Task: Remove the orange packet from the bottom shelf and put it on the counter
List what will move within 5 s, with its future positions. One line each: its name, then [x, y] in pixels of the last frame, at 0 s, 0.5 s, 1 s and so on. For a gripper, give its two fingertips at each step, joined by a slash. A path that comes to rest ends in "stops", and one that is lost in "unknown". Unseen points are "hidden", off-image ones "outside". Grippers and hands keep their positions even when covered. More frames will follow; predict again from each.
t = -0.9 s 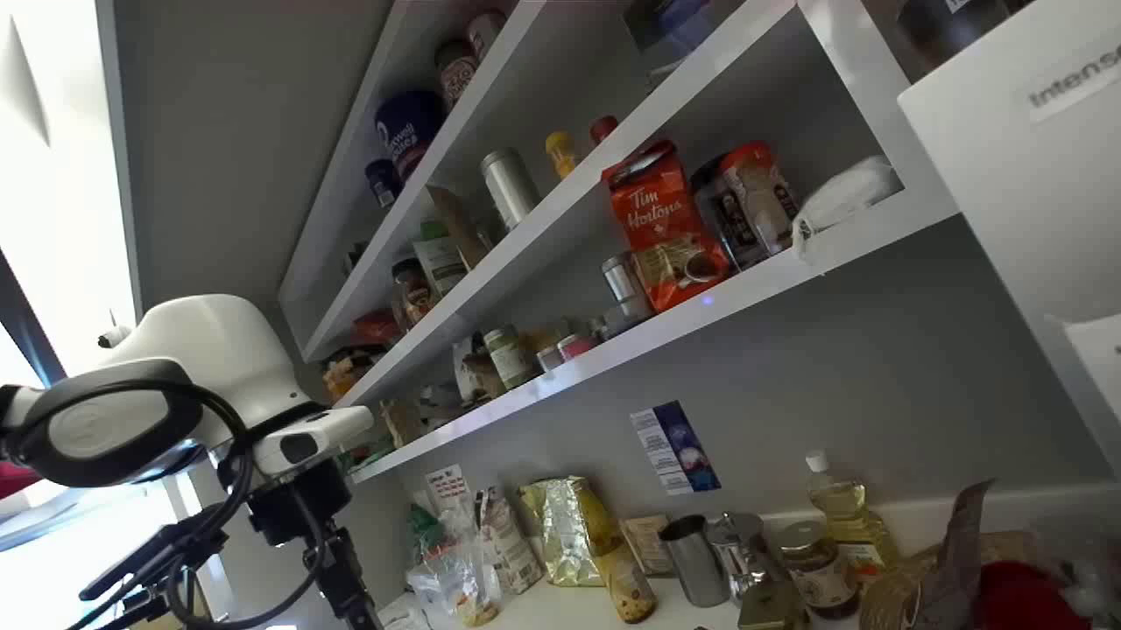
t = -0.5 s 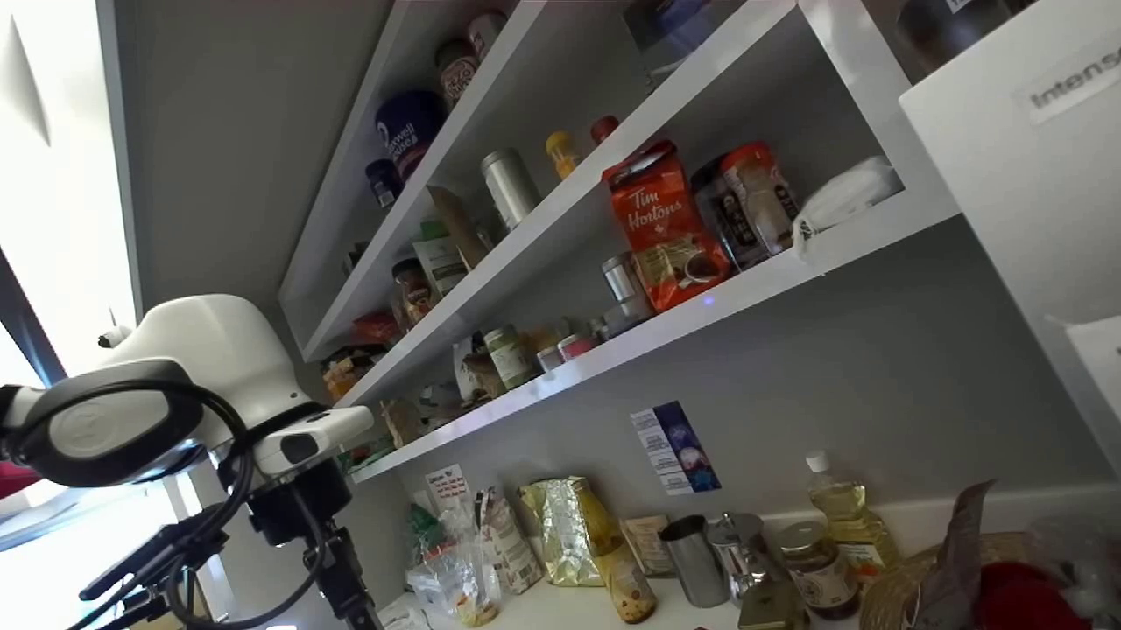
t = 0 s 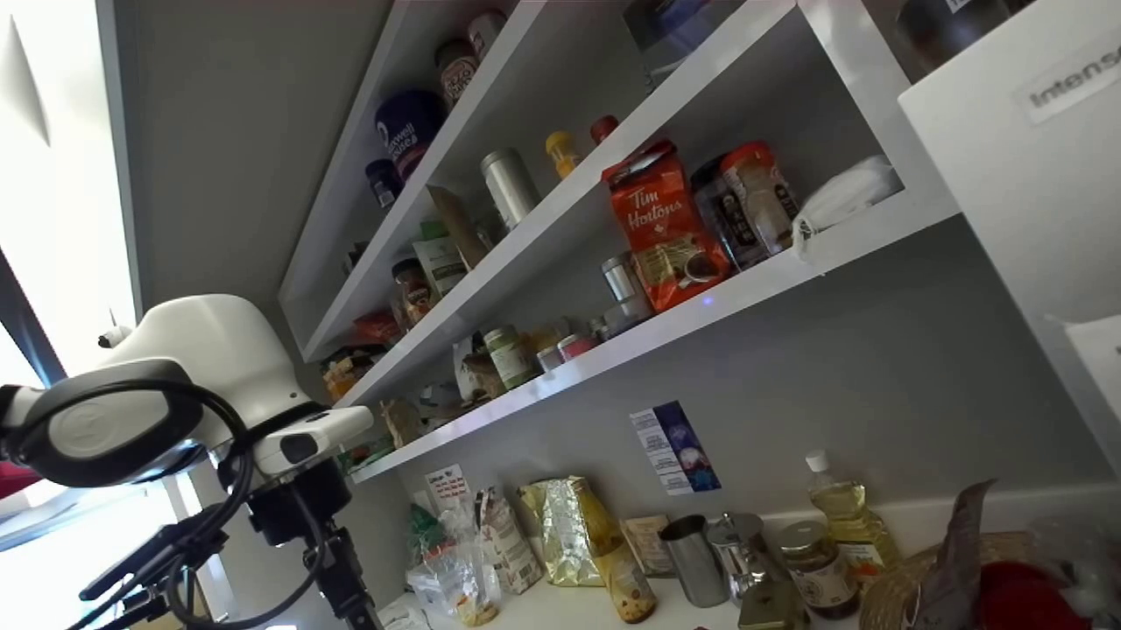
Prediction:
gripper: outside/[369, 618] outside/[369, 618] outside/[395, 609] [558, 551]/[532, 537] [631, 415]/[601, 417] [624, 345]/[597, 356] [627, 284]/[603, 299] [653, 264]/[630, 279] [661, 254]/[644, 266] [658, 256]/[655, 258] [656, 258]/[655, 258]

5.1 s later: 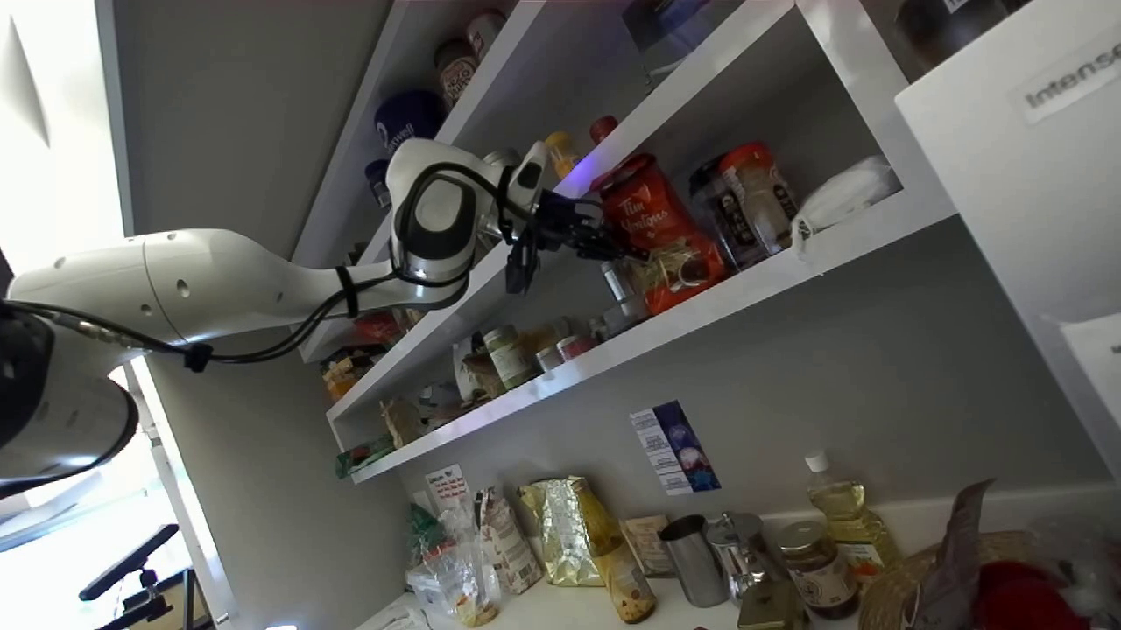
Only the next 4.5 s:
orange Tim Hortons coffee packet: [659, 236] [602, 266] [518, 405] [433, 539] [370, 625] [374, 628] [411, 628] [428, 628] [436, 628] [438, 628]
gripper: [654, 259]/[653, 260] [596, 288]/[595, 288] [511, 420]/[510, 421] [416, 559]/[416, 559] outside outside outside outside outside outside

